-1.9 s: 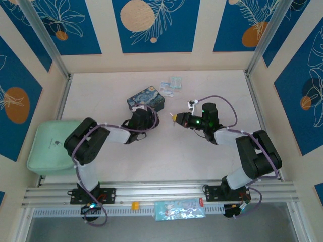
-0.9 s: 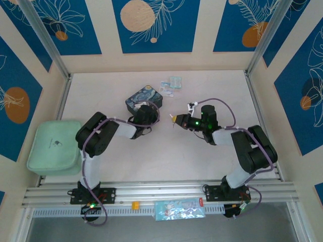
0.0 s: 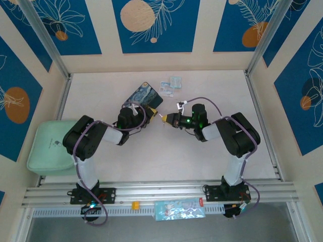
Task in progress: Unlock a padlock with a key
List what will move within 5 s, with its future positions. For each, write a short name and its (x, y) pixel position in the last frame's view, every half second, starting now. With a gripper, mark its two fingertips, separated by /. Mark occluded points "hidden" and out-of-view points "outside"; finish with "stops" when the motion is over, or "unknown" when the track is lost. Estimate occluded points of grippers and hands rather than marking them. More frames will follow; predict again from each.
dark blue painted tin box: (142, 101) (143, 100) (143, 100) (143, 100) (145, 101) (147, 102) (146, 101) (145, 100) (150, 96) (151, 92) (148, 89)
small black padlock: (153, 110) (153, 110) (153, 110) (153, 110) (153, 110) (153, 110) (153, 109) (153, 108) (153, 104) (152, 101) (150, 99)
small silver keys on a ring: (163, 119) (162, 119) (160, 118) (159, 118) (159, 117) (159, 117) (158, 116) (158, 114) (159, 110) (158, 106) (156, 104)
left gripper: (153, 108)/(156, 111) (154, 108)/(157, 111) (154, 108)/(157, 111) (154, 108)/(157, 111) (154, 109)/(157, 111) (155, 109)/(157, 112) (154, 108)/(157, 110) (154, 107)/(157, 109) (154, 103)/(157, 106) (153, 100)/(156, 102) (152, 98)/(154, 100)
right gripper: (162, 117)/(162, 119) (161, 117)/(161, 119) (159, 116)/(159, 118) (158, 116)/(158, 118) (158, 115)/(158, 117) (157, 114)/(157, 116) (157, 113)/(157, 115) (157, 111)/(157, 113) (158, 107)/(158, 109) (157, 104)/(157, 106) (156, 102)/(155, 104)

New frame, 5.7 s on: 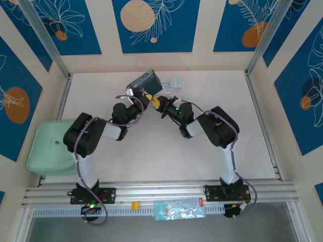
dark blue painted tin box: (144, 85) (147, 89) (149, 93) (150, 96) stops
small black padlock: (148, 96) (149, 99) (151, 102) stops
small silver keys on a ring: (153, 100) (155, 104) (157, 108) (158, 111) stops
left gripper: (149, 94)/(152, 97) (151, 98)/(153, 100) (152, 101)/(155, 104) stops
right gripper: (153, 98)/(152, 100) (158, 103)/(157, 107) (163, 107)/(163, 114) (164, 109)/(164, 117) (161, 109)/(161, 114) (157, 108)/(157, 111) stops

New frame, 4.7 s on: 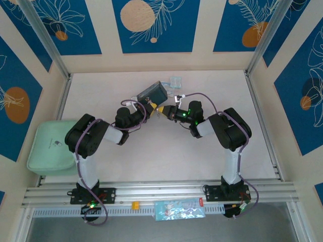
dark blue painted tin box: (152, 96) (151, 94) (144, 83) (140, 79) (141, 87) (144, 98) (145, 102) (145, 102) (145, 103) (147, 104) (147, 105)
small black padlock: (153, 105) (152, 103) (148, 95) (145, 93) (146, 100) (148, 109) (149, 116) (149, 118) hidden hidden hidden
small silver keys on a ring: (158, 112) (158, 109) (154, 100) (152, 97) (151, 104) (153, 114) (155, 122) (155, 125) hidden hidden hidden
left gripper: (154, 103)/(156, 106) (153, 102)/(156, 104) (149, 93)/(152, 96) (147, 91)/(149, 93) (147, 98)/(149, 100) (149, 108)/(151, 110) (150, 114)/(153, 117) (149, 116)/(150, 122) (147, 117)/(148, 126) stops
right gripper: (158, 108)/(158, 110) (158, 106)/(157, 109) (154, 98)/(154, 100) (152, 95)/(152, 97) (152, 102)/(151, 105) (154, 111)/(153, 115) (158, 113)/(160, 119) (153, 114)/(157, 121) (148, 117)/(152, 123) (148, 119)/(151, 124) (148, 120)/(151, 124)

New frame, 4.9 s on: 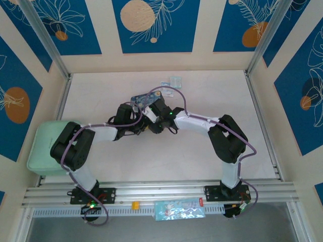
dark blue painted tin box: (147, 105) (147, 104) (147, 104) (149, 105) (151, 105) (152, 105) (153, 106) (154, 107) (154, 110) stops
small black padlock: hidden hidden (150, 116) (151, 116) (152, 116) (153, 116) (153, 120) (153, 124) (152, 129) (152, 129) hidden
small silver keys on a ring: hidden hidden (153, 127) (154, 126) (155, 124) (157, 124) (156, 127) (155, 131) (152, 135) (151, 135) hidden
left gripper: (147, 120)/(147, 128) (147, 119)/(148, 126) (148, 117)/(149, 124) (148, 116)/(151, 121) (150, 115)/(152, 120) (151, 115)/(153, 120) (151, 118)/(153, 124) (151, 121)/(152, 127) (150, 125)/(149, 132) (140, 112)/(133, 121) (136, 113)/(129, 124)

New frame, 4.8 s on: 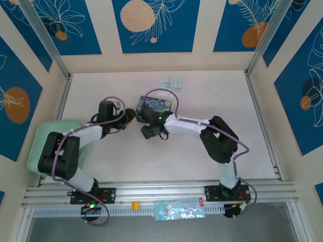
dark blue painted tin box: (153, 111) (153, 110) (153, 110) (153, 110) (154, 109) (155, 108) (152, 107) (150, 104) stops
left gripper: (137, 113)/(129, 124) (136, 114)/(129, 125) (135, 113)/(129, 124) (135, 113)/(129, 124) (136, 113)/(129, 124) (136, 114)/(130, 124) (136, 114)/(130, 125) (139, 115)/(133, 125) (144, 114)/(142, 122) (145, 111)/(147, 117) (146, 111)/(149, 114)
right gripper: (146, 126)/(149, 131) (147, 125)/(150, 130) (146, 126)/(149, 131) (146, 126)/(149, 131) (151, 125)/(154, 130) (156, 124)/(159, 127) (154, 121)/(157, 124) (152, 118)/(155, 121) (151, 118)/(154, 121) (151, 118)/(155, 121) (151, 120)/(155, 124)

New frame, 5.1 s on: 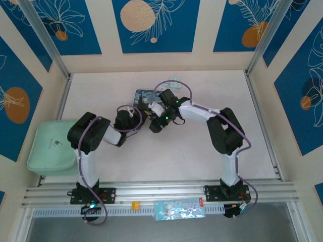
dark blue painted tin box: (149, 103) (146, 103) stops
small black padlock: (151, 117) (147, 117) (143, 118) (140, 120) (138, 121) (138, 119) (138, 125) (143, 146) (147, 144) stops
small silver keys on a ring: hidden (153, 124) (151, 124) (149, 124) (147, 125) (146, 124) (143, 131) (143, 152) (147, 150) stops
left gripper: (146, 111)/(149, 113) (141, 111)/(144, 113) (137, 113)/(140, 115) (134, 116)/(137, 117) (132, 117)/(135, 119) (133, 114)/(135, 117) (134, 117)/(136, 121) (141, 138)/(142, 142) (149, 137)/(150, 142) (140, 115)/(139, 124) (129, 104)/(127, 114)
right gripper: (151, 120)/(155, 125) (151, 110)/(154, 115) (154, 101)/(155, 107) (151, 100)/(153, 107) (154, 100)/(155, 107) (155, 100)/(156, 106) (163, 105)/(164, 111) (165, 107)/(166, 113) (166, 106)/(167, 112) (184, 106)/(185, 111) (197, 106)/(198, 111)

